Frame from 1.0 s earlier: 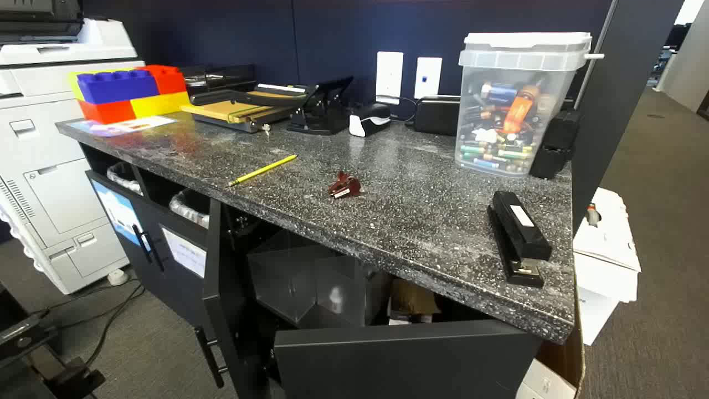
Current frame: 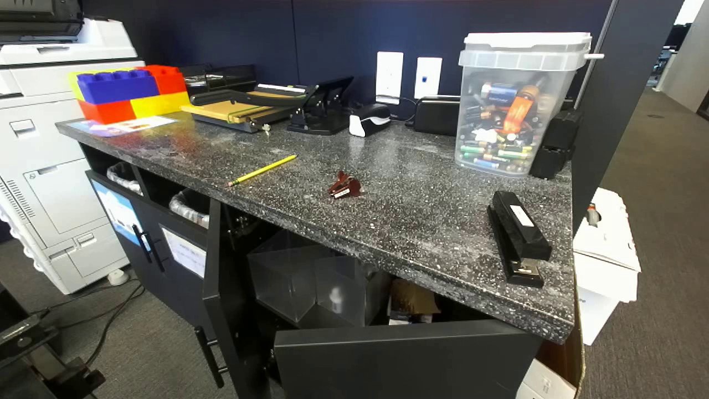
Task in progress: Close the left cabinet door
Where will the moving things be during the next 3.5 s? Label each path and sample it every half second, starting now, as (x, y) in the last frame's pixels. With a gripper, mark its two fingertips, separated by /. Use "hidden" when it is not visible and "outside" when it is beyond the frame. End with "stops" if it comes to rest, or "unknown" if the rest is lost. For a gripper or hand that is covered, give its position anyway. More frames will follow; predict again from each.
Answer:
black cabinet door with bar handle: (225, 315) (225, 315) (225, 315) (225, 315) (236, 316) (270, 311) (282, 304) (282, 304)
gripper: outside (60, 194)/(74, 168) (108, 268)/(115, 235) (156, 285)/(156, 252) (210, 277)/(204, 248) (255, 252)/(241, 224) (263, 249)/(248, 222) (222, 261)/(213, 237)

